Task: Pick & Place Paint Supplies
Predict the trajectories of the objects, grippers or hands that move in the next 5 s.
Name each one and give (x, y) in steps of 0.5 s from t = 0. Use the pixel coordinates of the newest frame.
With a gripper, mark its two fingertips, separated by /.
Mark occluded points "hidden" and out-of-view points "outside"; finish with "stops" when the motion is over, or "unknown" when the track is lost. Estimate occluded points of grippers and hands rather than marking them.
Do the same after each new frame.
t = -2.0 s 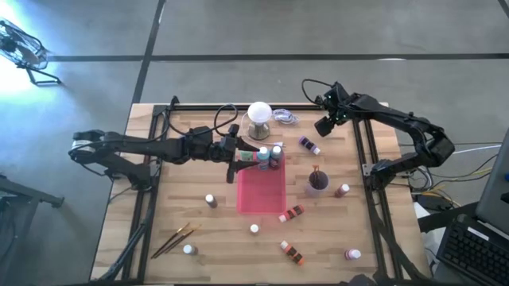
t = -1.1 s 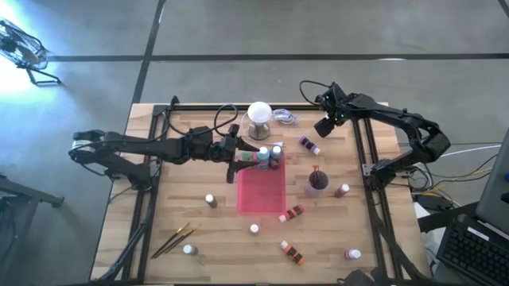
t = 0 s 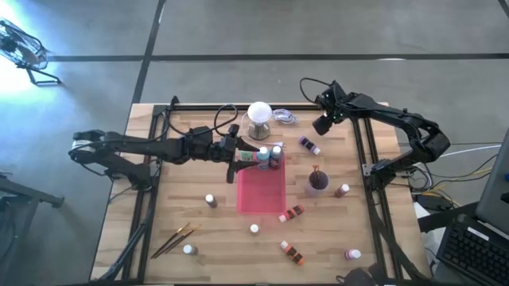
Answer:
dark red paint bottle: hidden hidden hidden hidden (316, 115) (302, 133) (285, 168) (280, 170) stops
robot's right gripper: (322, 122)/(329, 117) (322, 119)/(328, 114) (323, 118)/(327, 115) (326, 115)/(329, 112) (319, 114)/(322, 110) (311, 133)/(311, 127) (293, 167)/(292, 160) (280, 171)/(280, 166) stops

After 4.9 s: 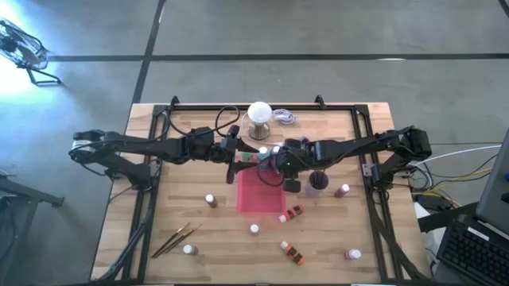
robot's right gripper: (279, 171)/(280, 166) (280, 172)/(280, 165) (283, 171)/(283, 162) (299, 139)/(302, 131) (325, 128)/(330, 123) (328, 137)/(336, 132) (326, 143)/(332, 139) (322, 148)/(329, 142) (321, 146)/(328, 140) stops

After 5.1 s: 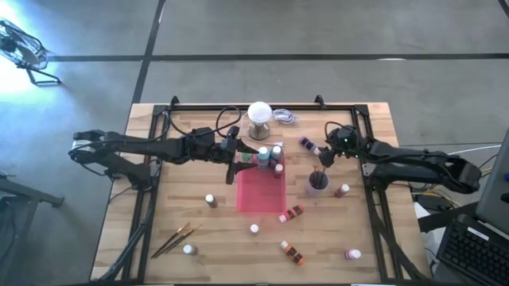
purple paint bottle: (309, 145) (309, 145) (308, 145) (307, 145) (305, 144) (304, 142) (304, 143) (304, 143) (306, 145) (308, 128) (313, 116)
robot's right gripper: (318, 148)/(324, 142) (313, 149)/(321, 141) (313, 150)/(320, 143) (312, 154)/(316, 148) (309, 155)/(313, 150) (314, 149)/(319, 143) (309, 148)/(312, 140) (306, 149)/(308, 145) (310, 150)/(312, 146) (311, 134)/(313, 130) (315, 123)/(316, 118)

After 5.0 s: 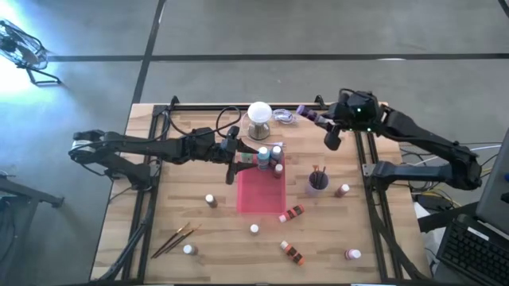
purple paint bottle: (313, 116) (309, 127) (298, 145) (294, 152) (288, 160) (286, 167) (284, 168) (280, 168) (277, 170) stops
robot's left gripper: (259, 153)/(258, 164) (259, 153)/(258, 164) (259, 152)/(258, 164) (260, 152)/(260, 162) (272, 158)/(272, 169) (278, 158)/(277, 170) (279, 159)/(277, 175) (280, 161)/(278, 178) stops
robot's right gripper: (315, 123)/(316, 118) (314, 133)/(315, 126) (307, 147)/(306, 141) (306, 155)/(305, 149) (302, 161)/(301, 155) (301, 165)/(300, 159) (300, 166)/(298, 160) (298, 167)/(297, 161) (295, 169)/(293, 163) stops

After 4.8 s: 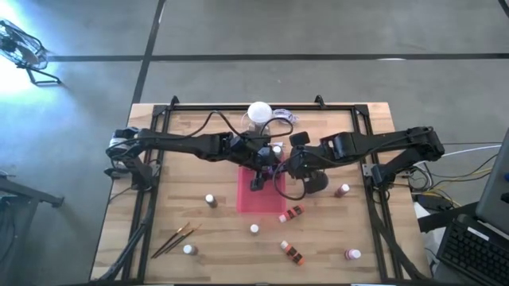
purple paint bottle: (276, 169) (277, 169) (282, 168) (286, 164) (279, 156) (278, 155) (276, 155) (274, 154) (275, 155) (277, 156) (279, 168)
robot's left gripper: (280, 164)/(278, 178) (279, 166)/(279, 175) (277, 166)/(277, 175) (284, 163)/(283, 171) (278, 155)/(278, 165) (276, 153)/(276, 162) (276, 153)/(276, 163) (276, 153)/(276, 163) (276, 154)/(276, 164) (266, 141)/(268, 158) (250, 134)/(253, 151)
robot's right gripper: (293, 168)/(291, 162) (293, 169)/(291, 162) (314, 170)/(314, 159) (308, 157)/(309, 146) (303, 162)/(303, 150) (289, 163)/(289, 149) (280, 159)/(282, 143) (275, 157)/(277, 145) (276, 155)/(277, 148) (278, 157)/(279, 150) (280, 167)/(280, 161)

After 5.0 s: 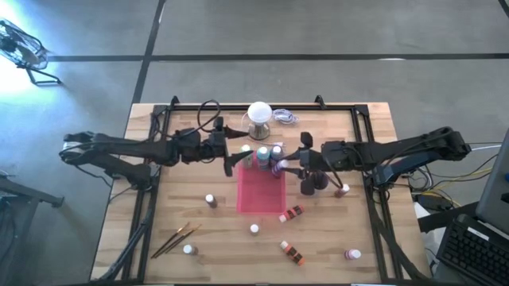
purple paint bottle: (279, 168) (270, 168) stops
robot's left gripper: (250, 134)/(253, 151) (249, 138)/(253, 154) (249, 138)/(253, 154) (249, 138)/(253, 154) (249, 138)/(253, 154) (249, 138)/(253, 154) (249, 138)/(253, 154) (249, 138)/(253, 154) (249, 140)/(252, 156) (227, 170)/(231, 187) (212, 199)/(216, 215)
robot's right gripper: (280, 167)/(280, 161) (267, 169)/(267, 163) (263, 170)/(264, 164) (264, 170)/(265, 164) (264, 170)/(265, 165) (264, 172)/(265, 166) (264, 173)/(266, 163) (265, 170)/(267, 157) (269, 166)/(270, 157) (276, 164)/(277, 159) (279, 163)/(279, 160)

